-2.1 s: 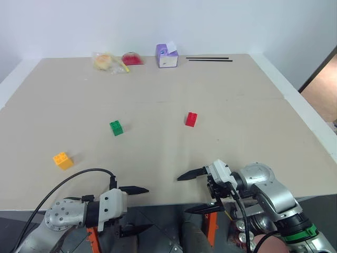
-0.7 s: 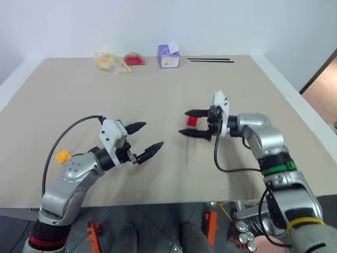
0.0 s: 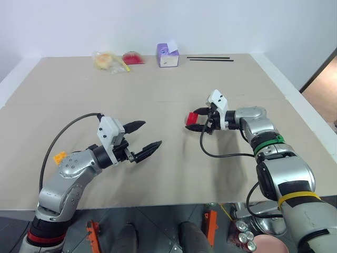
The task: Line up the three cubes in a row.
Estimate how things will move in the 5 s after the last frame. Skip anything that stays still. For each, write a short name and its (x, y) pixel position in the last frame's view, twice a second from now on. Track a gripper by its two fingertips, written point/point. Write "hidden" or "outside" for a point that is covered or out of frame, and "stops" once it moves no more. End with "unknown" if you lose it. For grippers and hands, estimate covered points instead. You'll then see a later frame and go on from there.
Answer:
red cube: (192, 119) (187, 120) (184, 119) (179, 137) (182, 147) (183, 150) stops
green cube: hidden hidden (114, 128) (114, 128) (114, 128) (114, 128) (115, 128) (114, 128) (113, 128) (117, 131) (137, 143)
left gripper: (146, 122)/(162, 141) (146, 122)/(163, 141) (146, 126)/(162, 145) (142, 150)/(151, 177) (138, 145)/(149, 170) (126, 136)/(137, 158) (110, 126)/(123, 144) (102, 116)/(115, 131) (105, 122)/(114, 135) (112, 127)/(117, 135) (131, 138)/(136, 147)
right gripper: (193, 112)/(185, 126) (193, 116)/(189, 123) (190, 115)/(187, 122) (183, 130)/(184, 141) (185, 140)/(186, 151) (178, 134)/(179, 149) (168, 124)/(170, 144) (160, 116)/(161, 139) (160, 114)/(161, 136) (162, 113)/(162, 135) (168, 117)/(170, 140)

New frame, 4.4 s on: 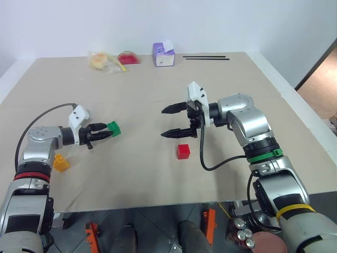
green cube: (113, 129) (133, 140) (152, 152) (152, 153) (153, 153) (151, 153) (150, 154) (148, 154) (146, 154) stops
yellow cube: (60, 163) hidden hidden hidden (62, 161) hidden (58, 163) (56, 164) (53, 165) (52, 164) (60, 161)
left gripper: (108, 125)/(114, 132) (127, 136)/(132, 144) (147, 146)/(151, 156) (148, 146)/(151, 157) (149, 147)/(151, 157) (146, 135)/(150, 157) (66, 136)/(83, 151) (45, 148)/(62, 162) (46, 155)/(61, 169) (48, 160)/(61, 170) (55, 158)/(67, 166)
right gripper: (161, 112)/(161, 134) (167, 116)/(169, 139) (173, 120)/(177, 144) (174, 121)/(177, 145) (175, 122)/(178, 147) (175, 122)/(177, 146) (153, 120)/(154, 143) (144, 123)/(148, 147) stops

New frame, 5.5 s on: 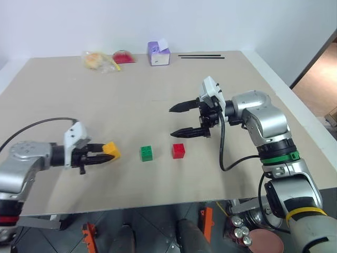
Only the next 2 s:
yellow cube: (111, 151) (119, 156) stops
left gripper: (106, 146)/(115, 157) (117, 150)/(122, 162) (116, 150)/(118, 165) (115, 139)/(117, 159) (111, 109)/(121, 127)
right gripper: (168, 111)/(170, 134) (169, 114)/(170, 138) (168, 113)/(168, 137) (170, 110)/(169, 134) (176, 103)/(171, 125)

